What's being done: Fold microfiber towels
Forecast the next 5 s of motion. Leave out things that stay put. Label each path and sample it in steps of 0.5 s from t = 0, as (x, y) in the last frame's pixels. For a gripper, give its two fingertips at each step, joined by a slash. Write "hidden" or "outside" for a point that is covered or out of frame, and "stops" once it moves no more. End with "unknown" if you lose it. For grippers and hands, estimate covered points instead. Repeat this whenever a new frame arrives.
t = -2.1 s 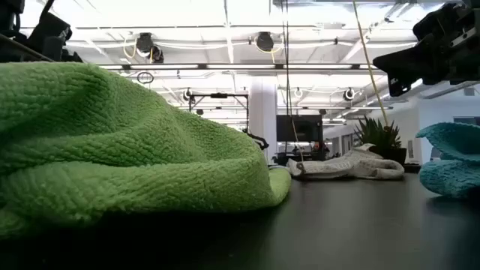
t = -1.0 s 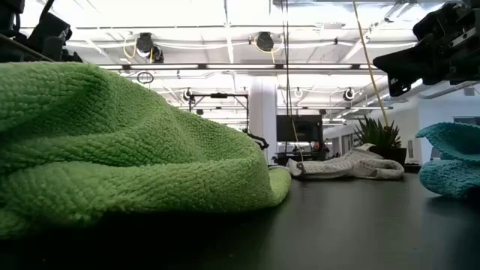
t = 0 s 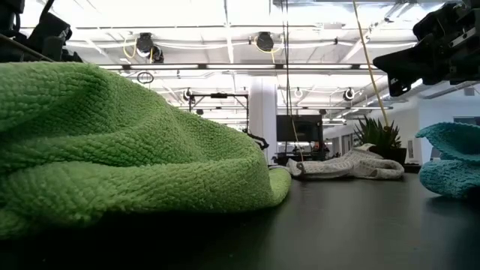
robot's left gripper: (120, 83)/(120, 82) (120, 83)/(120, 82) (120, 83)/(120, 82) (120, 83)/(120, 82) (120, 83)/(120, 82) (120, 77)/(121, 76) (121, 70)/(121, 69) (124, 41)/(124, 40) (137, 56)/(138, 56) (133, 97)/(135, 98) (133, 99)/(134, 100)
robot's right gripper: (376, 68)/(376, 68) (376, 68)/(376, 68) (376, 68)/(376, 68) (376, 68)/(376, 68) (376, 68)/(376, 68) (376, 59)/(376, 59) (375, 72)/(375, 72) (361, 22)/(361, 22) (324, 75)/(324, 75) (359, 146)/(359, 146) (430, 149)/(430, 149)

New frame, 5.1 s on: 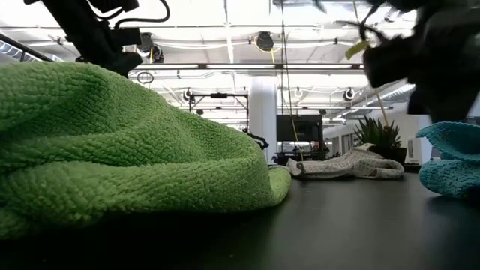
green microfiber towel: (124, 154) (124, 154) (124, 154) (124, 154) (124, 154) (124, 154) (124, 154) (129, 155) (137, 157) (197, 179) (233, 191)
teal microfiber towel: (454, 160) hidden hidden (460, 170) stops
robot's left gripper: (133, 100)/(134, 100) (133, 101)/(134, 101) (133, 103)/(134, 103) (161, 118)/(162, 118) (172, 175)/(172, 175) (123, 160)/(123, 160) (136, 128)/(136, 128) (123, 123)/(123, 123) stops
robot's right gripper: (451, 145)/(451, 145) outside outside (394, 108)/(394, 108) (383, 94)/(383, 94) (383, 94)/(383, 94) (313, 114)/(313, 114) (261, 170)/(261, 170) (329, 204)/(329, 204) outside (322, 147)/(322, 147)

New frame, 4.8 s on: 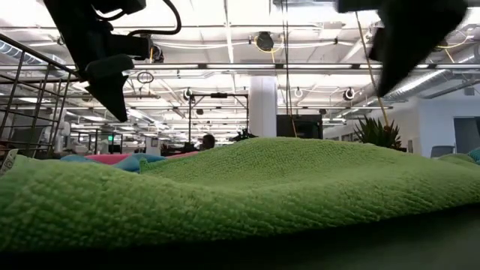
green microfiber towel: (233, 191) (275, 197) (360, 198) (395, 185) stops
robot's left gripper: (126, 122)/(126, 122) (126, 122)/(126, 122) (126, 122)/(126, 122) (137, 118)/(137, 118) (210, 92)/(210, 92) (207, 94)/(207, 94) (168, 84)/(167, 85) (184, 83)/(184, 84) (188, 87)/(188, 88) stops
robot's right gripper: (373, 103)/(373, 103) (343, 217)/(343, 217) outside outside outside (340, 107)/(340, 107) (332, 149)/(330, 145) (373, 153)/(371, 148) (381, 142)/(383, 137) (374, 143)/(380, 144) (372, 153)/(381, 155)

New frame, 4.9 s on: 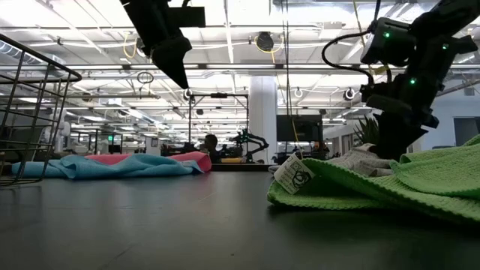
white waffle-weave towel: (350, 166) (350, 166) (350, 166) (350, 166) (339, 153) (337, 144) (338, 149) (338, 150) (335, 152) stops
robot's left gripper: (188, 88)/(188, 88) (190, 88)/(190, 88) (198, 85)/(199, 85) (252, 99)/(253, 99) (260, 131)/(260, 131) (272, 121)/(272, 121) (283, 141)/(283, 143) (284, 138)/(281, 146) (290, 148)/(287, 157) (300, 159)/(300, 168) (301, 162)/(301, 169)
robot's right gripper: (378, 156)/(387, 157) (366, 151)/(376, 153) (364, 163)/(372, 166) (354, 155)/(355, 155) (324, 111)/(324, 111) (324, 86)/(324, 86) (332, 96)/(332, 96) (334, 100)/(334, 100) (322, 105)/(322, 105) (323, 110)/(323, 110) (323, 111)/(323, 111)

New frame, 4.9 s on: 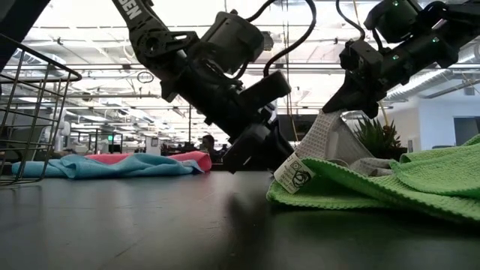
white waffle-weave towel: (335, 153) (333, 152) (331, 151) (329, 150) (303, 134) (277, 117) (266, 107) (266, 101) (268, 103) (273, 117) (278, 131)
robot's left gripper: (301, 162)/(301, 170) (305, 157)/(306, 161) (318, 141)/(318, 141) (281, 106)/(281, 106) (217, 22)/(217, 22) outside (187, 8)/(187, 8) (193, 16)/(193, 16) (190, 32)/(190, 32) (185, 40)/(185, 40) (184, 75)/(184, 75)
robot's right gripper: (323, 110)/(323, 110) (323, 111)/(323, 111) (325, 113)/(325, 113) (325, 113)/(325, 113) (312, 48)/(312, 48) outside (302, 7)/(302, 7) (312, 9)/(312, 9) (310, 32)/(310, 32) (314, 37)/(314, 37) (370, 77)/(370, 77)

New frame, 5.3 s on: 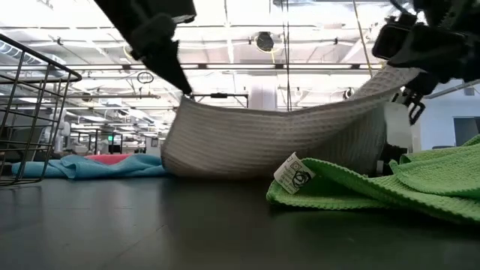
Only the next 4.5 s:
white waffle-weave towel: (281, 139) (277, 143) (274, 146) (274, 147) (276, 150) (280, 154) (283, 158) (284, 162) (285, 170) (285, 170)
robot's left gripper: (194, 93)/(194, 93) (196, 90)/(196, 90) (198, 90)/(198, 90) (205, 89)/(205, 89) (212, 90)/(212, 90) (215, 105)/(215, 105) (217, 126)/(218, 126) (216, 121)/(219, 123) (221, 130)/(224, 132) (213, 144)/(212, 145)
robot's right gripper: (389, 65)/(389, 65) (402, 106)/(402, 106) (366, 107)/(366, 107) (343, 109)/(343, 109) (339, 129)/(339, 129) (344, 131)/(344, 131) (348, 134)/(348, 134) (346, 133)/(350, 135) (328, 114)/(333, 119) (351, 141)/(352, 143)

